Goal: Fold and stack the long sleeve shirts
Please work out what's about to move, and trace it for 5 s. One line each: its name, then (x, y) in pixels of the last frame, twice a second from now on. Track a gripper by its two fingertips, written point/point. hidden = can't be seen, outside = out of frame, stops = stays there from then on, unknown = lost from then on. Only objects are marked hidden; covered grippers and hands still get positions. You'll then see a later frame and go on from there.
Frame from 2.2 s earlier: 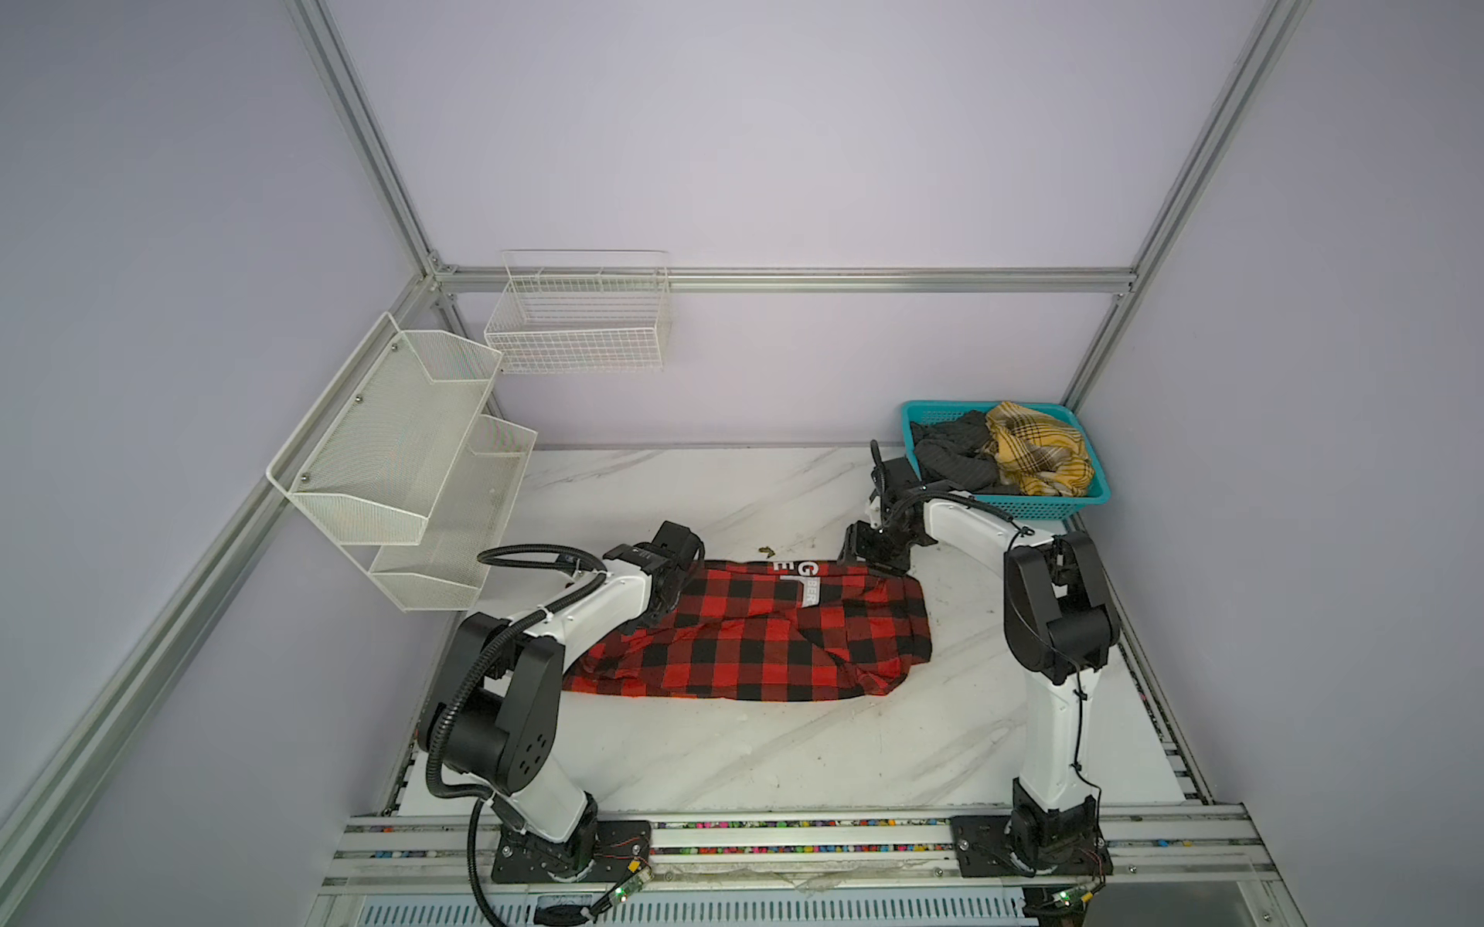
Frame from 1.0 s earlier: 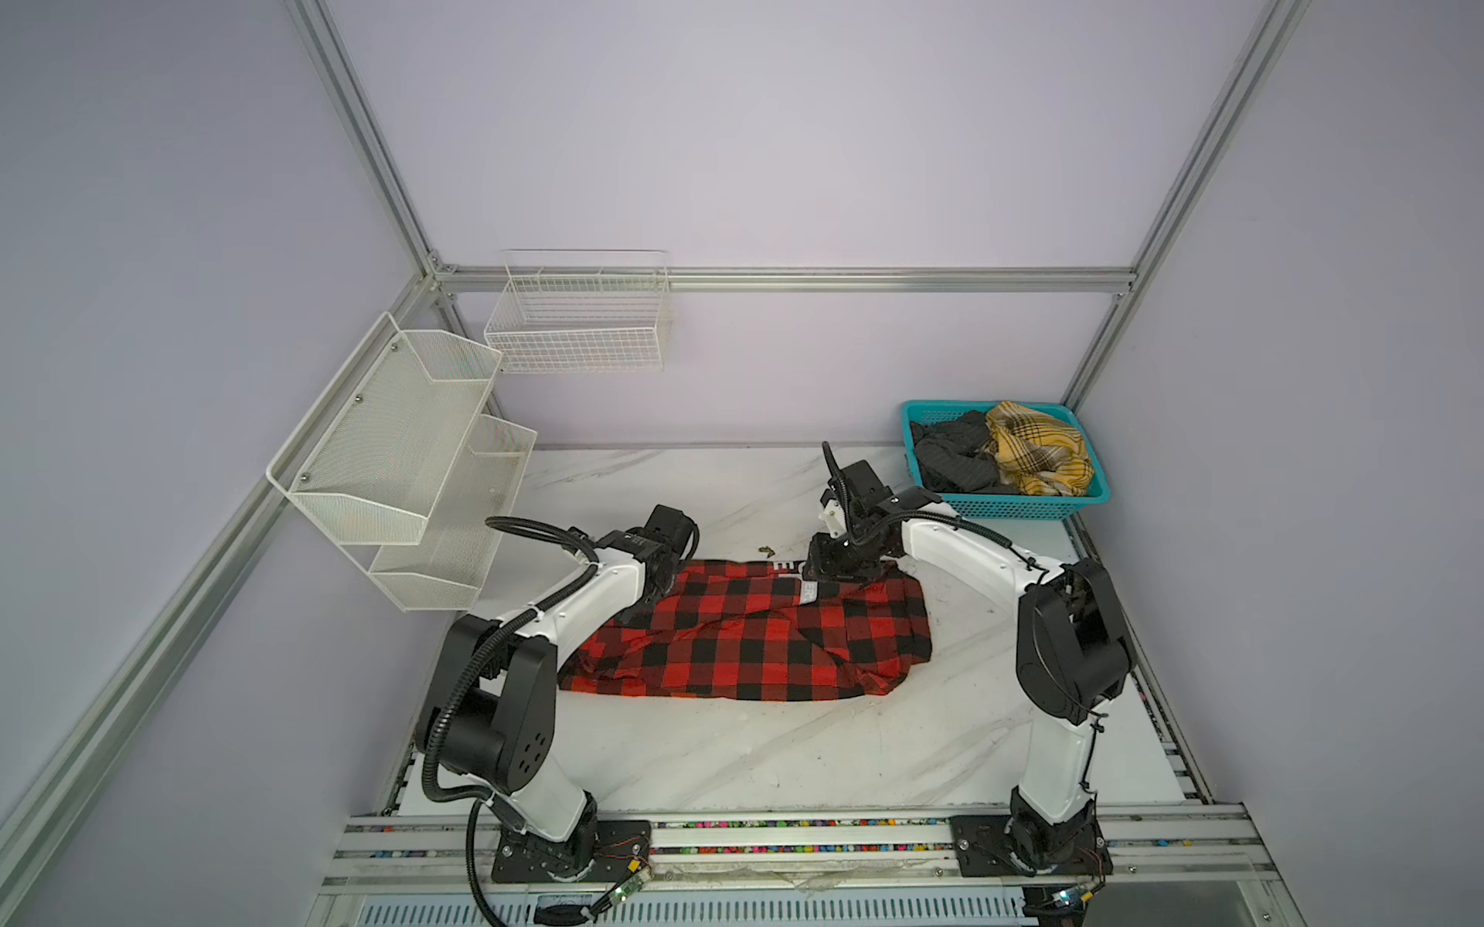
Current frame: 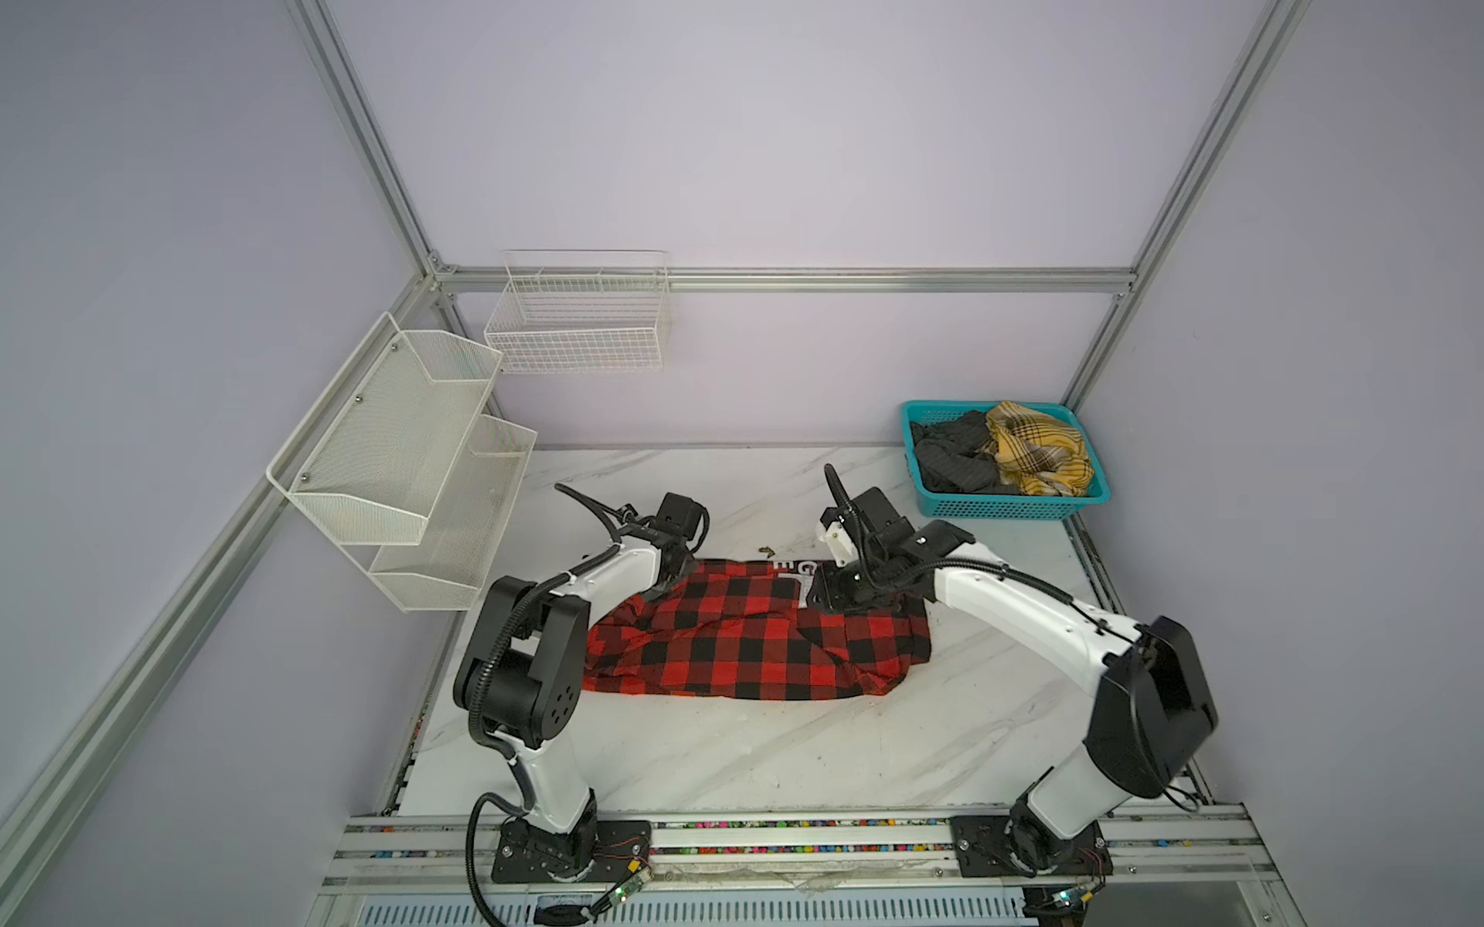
red and black plaid shirt: (754, 630) (746, 626) (718, 609) (740, 607) stops
robot's left gripper: (657, 572)/(663, 569) (644, 568)/(645, 568) (636, 612)/(637, 612) (669, 606)/(678, 600) (672, 620)/(688, 612) (676, 611)/(694, 605) (720, 587)/(733, 584) (767, 590)/(774, 589) (747, 596)/(753, 595) (743, 603)/(748, 603) (731, 552)/(766, 547)
robot's right gripper: (808, 606)/(824, 604) (809, 675)/(820, 675) (787, 559)/(804, 562) (782, 586)/(808, 588) (770, 593)/(798, 599) (814, 500)/(836, 509) (805, 501)/(825, 507) (821, 484)/(842, 489) (807, 488)/(807, 488) (805, 483)/(805, 484) (806, 477)/(825, 494)

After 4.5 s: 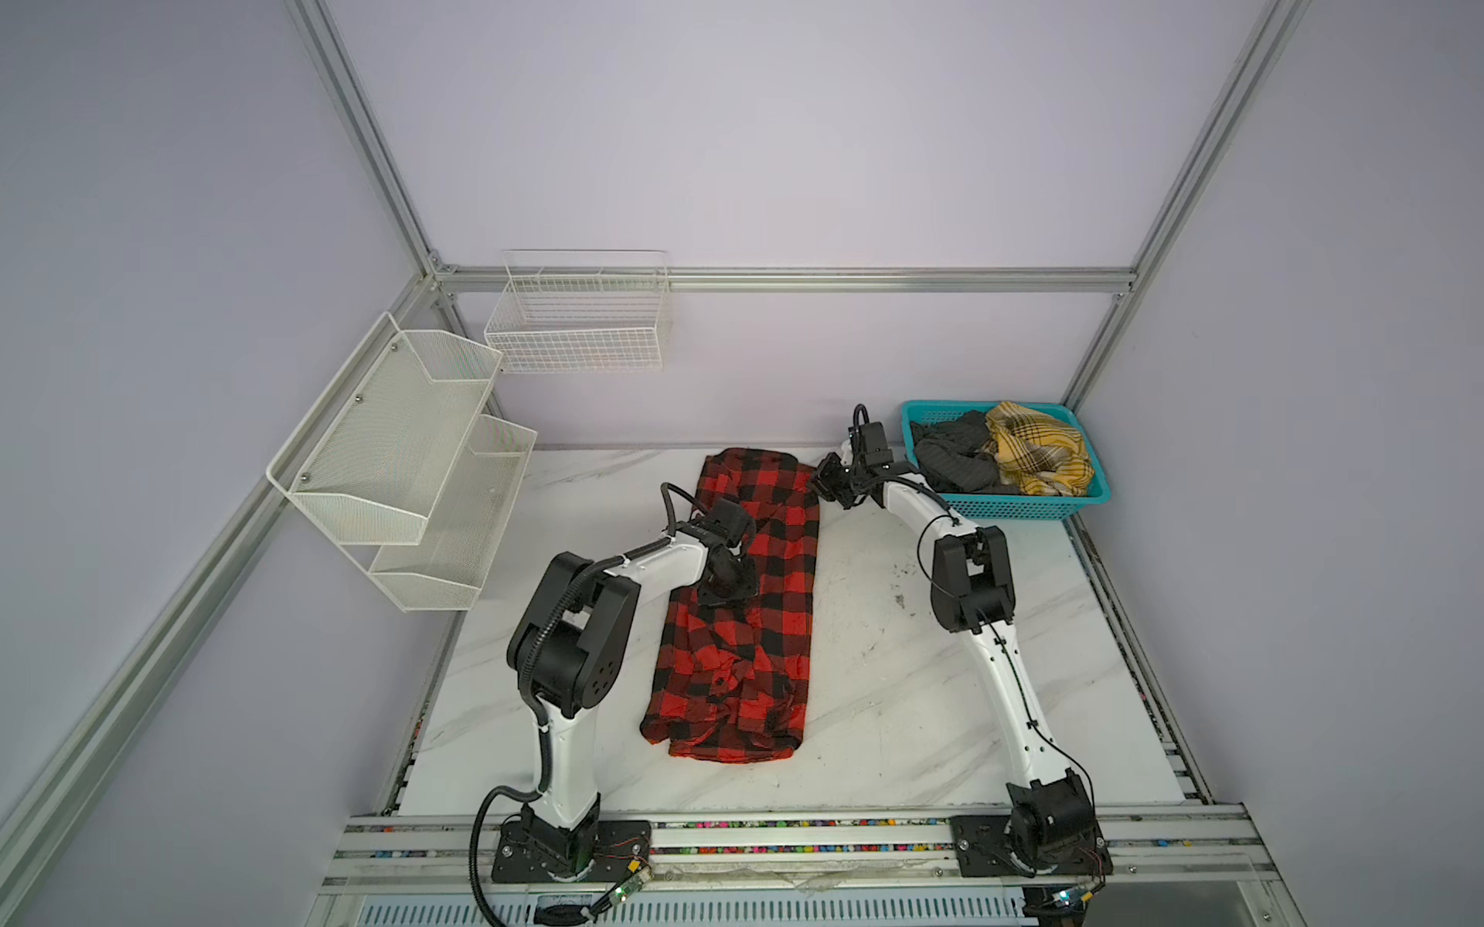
red and black plaid shirt: (740, 607) (740, 609) (740, 610) (735, 610) (729, 608) (726, 607) (726, 607) (732, 607) (781, 586) stops
robot's left gripper: (743, 603)/(748, 603) (730, 564)/(765, 559) (745, 538)/(779, 534) (757, 538)/(759, 538) (749, 528)/(749, 528) (738, 536)/(759, 528) (660, 551)/(696, 535) (668, 651)/(691, 640) (728, 639)/(757, 626) (689, 698)/(721, 677) (715, 707)/(744, 688)
robot's right gripper: (806, 483)/(806, 484) (803, 475)/(821, 493) (836, 506)/(858, 518) (843, 515)/(858, 523) (800, 492)/(808, 496) (767, 523)/(771, 525) (748, 535)/(772, 541) (739, 622)/(758, 623) (810, 588)/(833, 591) (792, 636)/(819, 633) (824, 648)/(858, 649)

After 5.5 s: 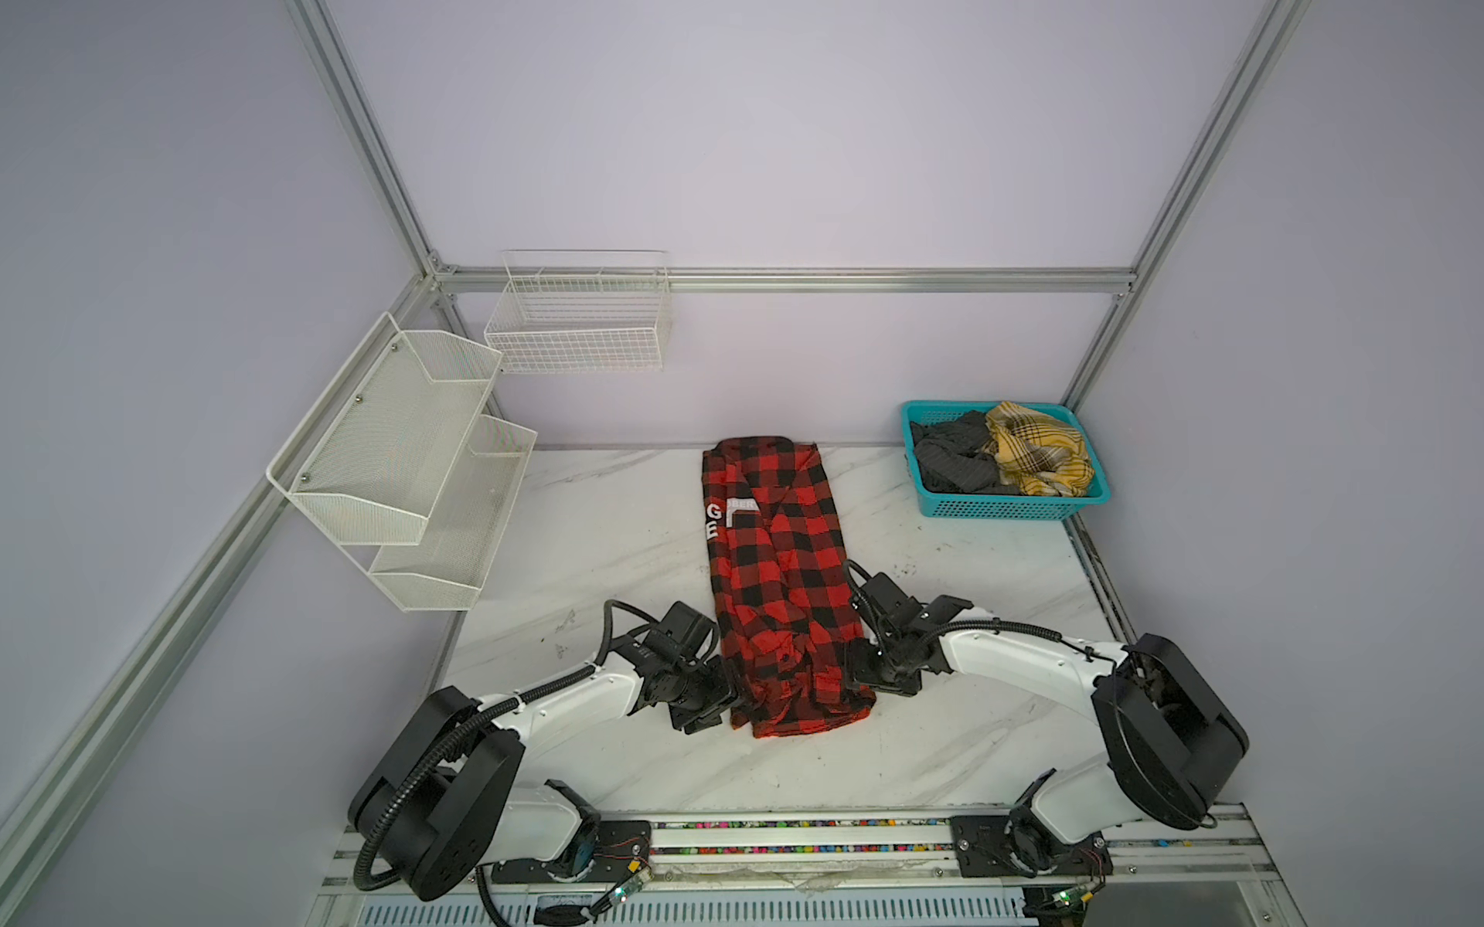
red and black plaid shirt: (781, 586) (781, 586) (781, 586) (777, 599) (777, 606) (777, 607) (777, 607) (776, 608) (773, 611) (770, 617) (770, 565)
robot's left gripper: (723, 719)/(753, 700) (734, 716)/(761, 700) (749, 714)/(759, 708) (739, 722)/(740, 722) (730, 734)/(734, 732) (703, 739)/(728, 723) (709, 734)/(730, 720) (730, 724)/(734, 722) (722, 726)/(723, 726) (727, 731)/(728, 731) (727, 605)/(728, 605)
robot's right gripper: (843, 681)/(877, 686) (840, 689)/(861, 694) (841, 693)/(854, 697) (835, 708)/(837, 709) (832, 717)/(858, 725) (834, 722)/(857, 729) (835, 723)/(854, 729) (834, 722)/(849, 726) (835, 712)/(836, 712) (836, 729)/(837, 729) (819, 573)/(819, 573)

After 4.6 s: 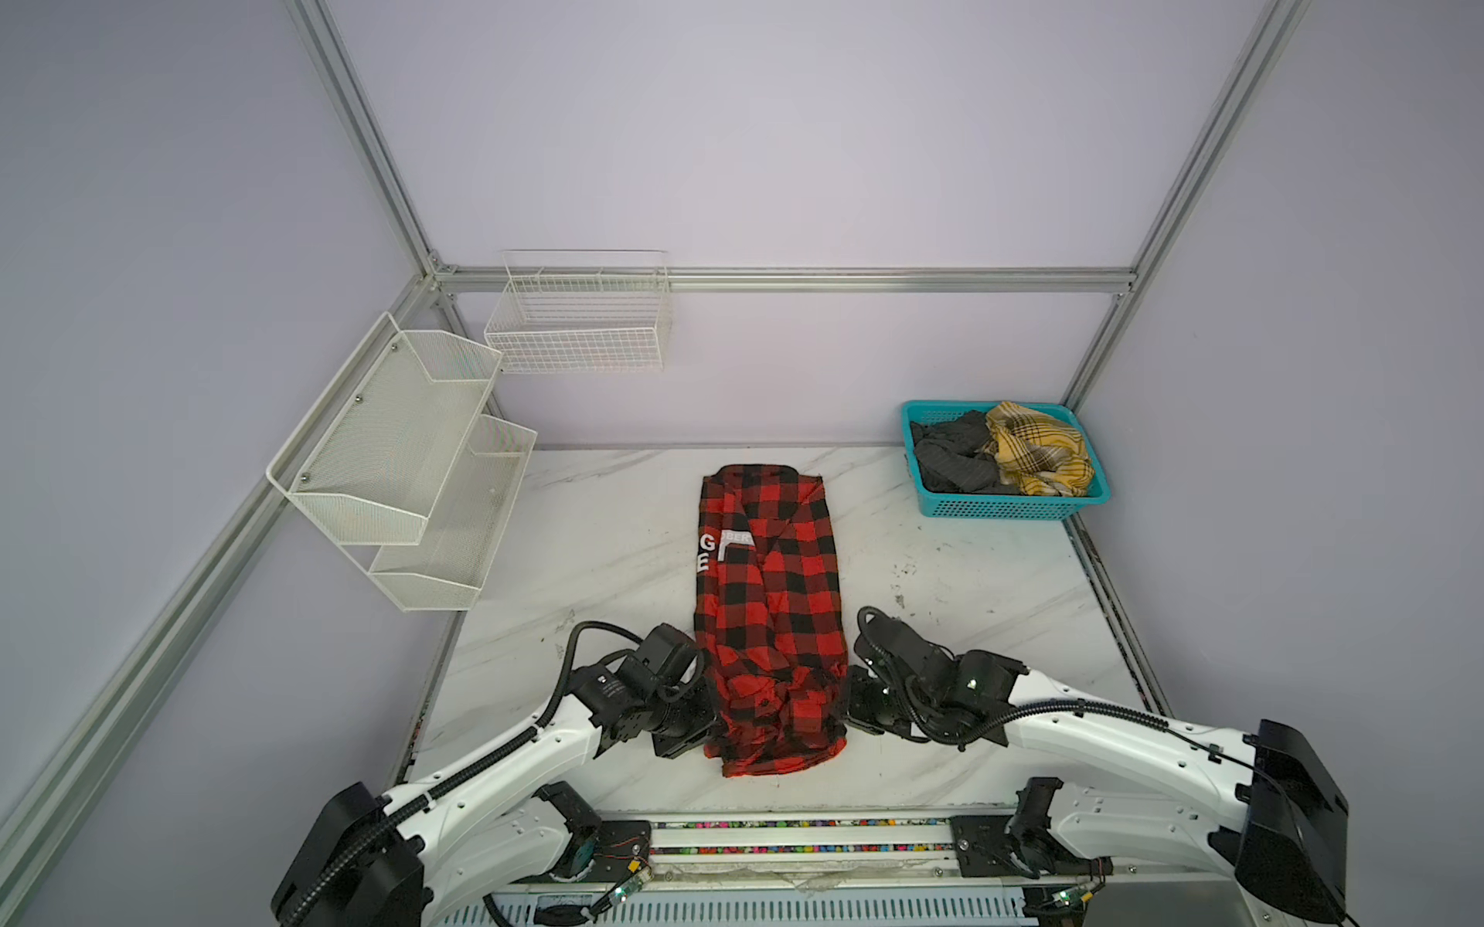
red and black plaid shirt: (770, 619) (770, 552) (765, 514) (768, 508) (769, 498) (770, 496) (768, 498) (771, 528) (776, 541) (781, 549) (793, 542)
robot's left gripper: (725, 728)/(726, 728) (732, 577)/(732, 576) (732, 538)/(732, 538) (734, 511)/(735, 511) (705, 515)/(733, 487) (758, 479)/(771, 470) (755, 532)/(766, 526) (750, 623)/(759, 618) (725, 622)/(736, 616) (738, 571)/(749, 564) (751, 513)/(767, 502)
robot's right gripper: (834, 708)/(834, 708) (819, 555)/(820, 555) (808, 507)/(809, 508) (812, 497)/(812, 498) (789, 481)/(820, 496) (819, 472)/(826, 474) (795, 516)/(801, 518) (798, 594)/(805, 595) (810, 623)/(819, 625) (788, 584)/(798, 587) (788, 514)/(810, 520)

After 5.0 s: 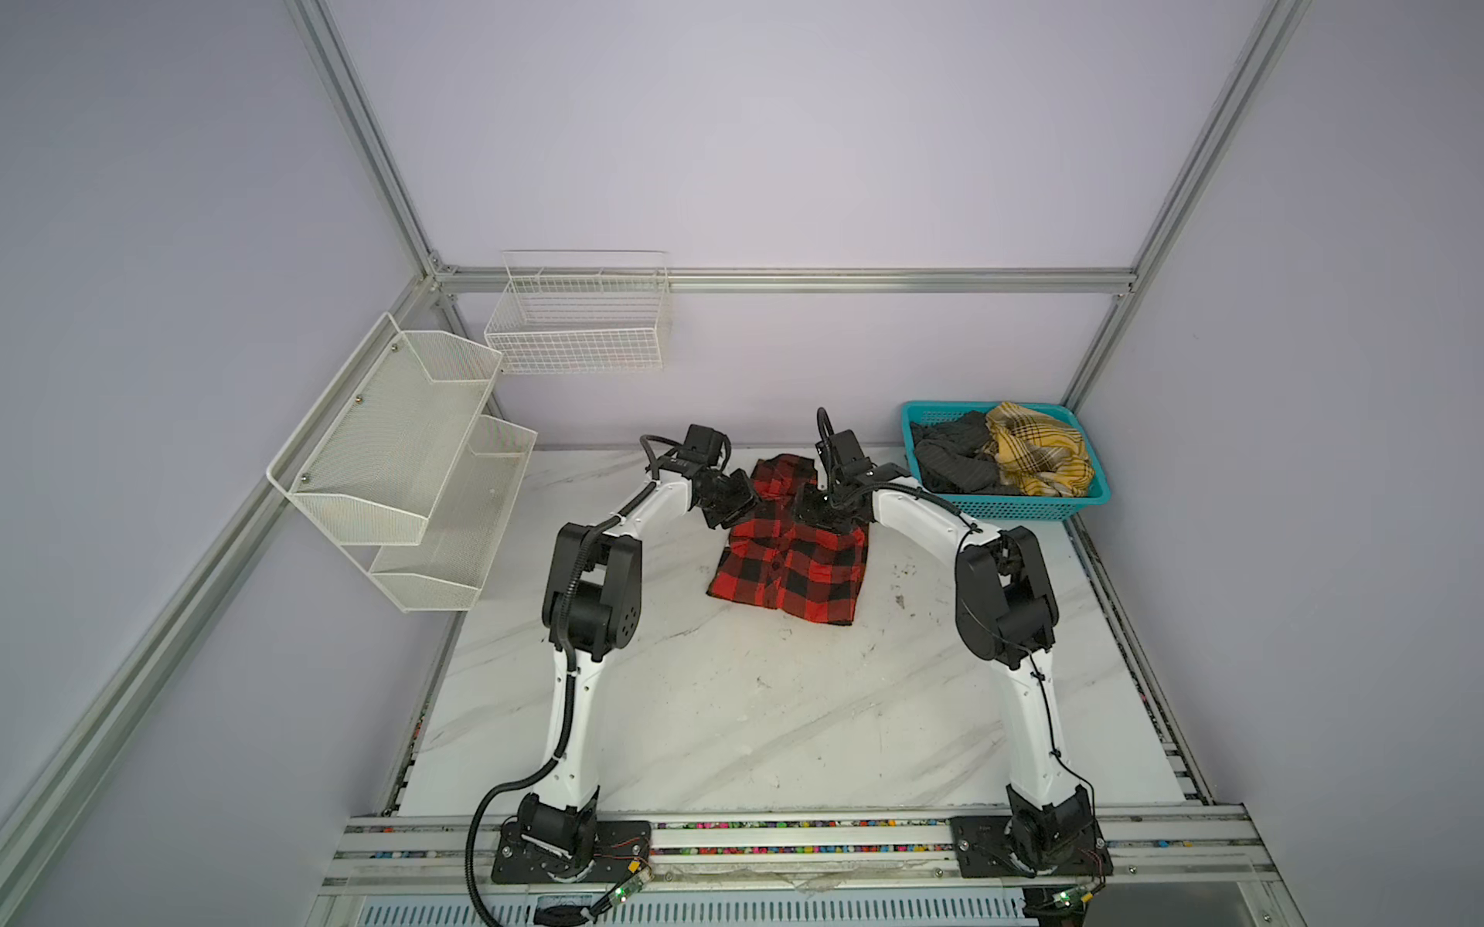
red and black plaid shirt: (793, 542) (793, 542) (793, 565) (773, 605) (768, 618) stops
robot's left gripper: (752, 514)/(767, 502) (763, 517)/(785, 505) (774, 581)/(794, 574) (749, 638)/(781, 630) (711, 608)/(732, 598) (709, 682)/(727, 672) (683, 693)/(702, 681) (655, 719)/(691, 698) (666, 716)/(695, 690) (685, 704)/(702, 686) (689, 706)/(699, 694)
robot's right gripper: (788, 514)/(810, 520) (825, 514)/(843, 518) (825, 620)/(839, 622) (819, 672)/(832, 675) (754, 642)/(766, 643) (768, 686)/(779, 687) (778, 641)/(803, 647) (826, 704)/(858, 713) (829, 709)/(853, 720) (827, 703)/(838, 709) (830, 704)/(838, 709)

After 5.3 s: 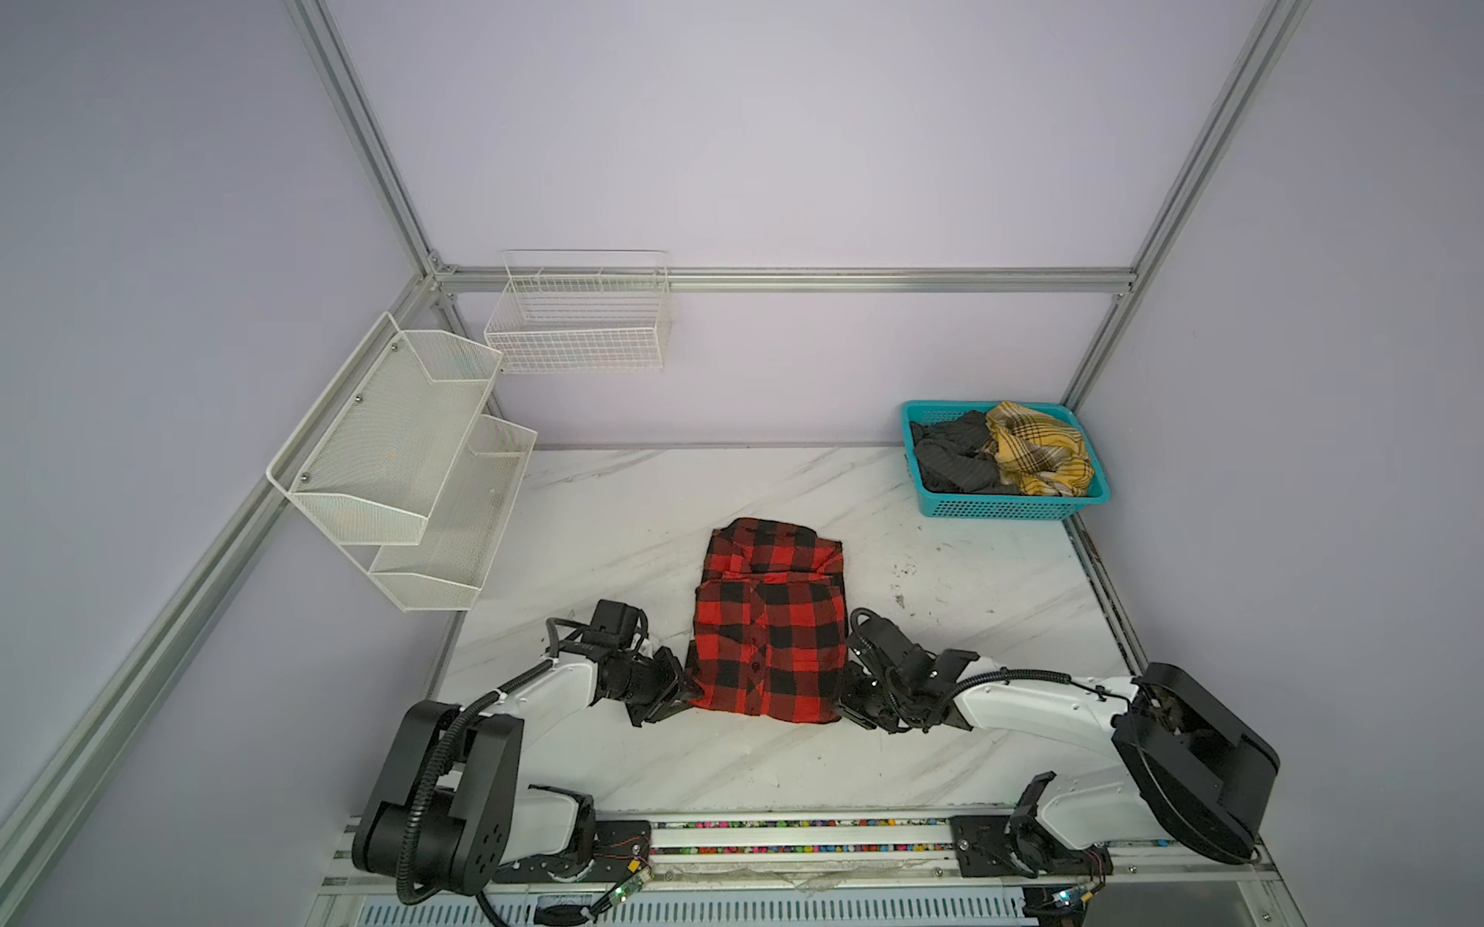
red and black plaid shirt: (768, 623) (766, 621) (767, 619) (771, 629) (768, 645) (780, 657) (785, 660) (785, 661) (780, 620) (776, 579) (774, 568)
robot's left gripper: (693, 704)/(701, 694) (695, 701)/(700, 696) (695, 699)/(696, 698) (707, 712)/(707, 711) (707, 736)/(708, 735) (713, 752)/(714, 751) (712, 738)/(712, 737) (711, 745)/(712, 744) (714, 552)/(722, 544) (698, 487)/(724, 465) (697, 534)/(723, 512)
robot's right gripper: (831, 704)/(838, 708) (830, 701)/(836, 704) (835, 693)/(836, 693) (851, 703)/(852, 703) (852, 704)/(853, 704) (864, 722)/(865, 722) (864, 720)/(865, 720) (871, 723)/(872, 723) (830, 542)/(845, 550) (809, 491)/(847, 504) (797, 528)/(835, 535)

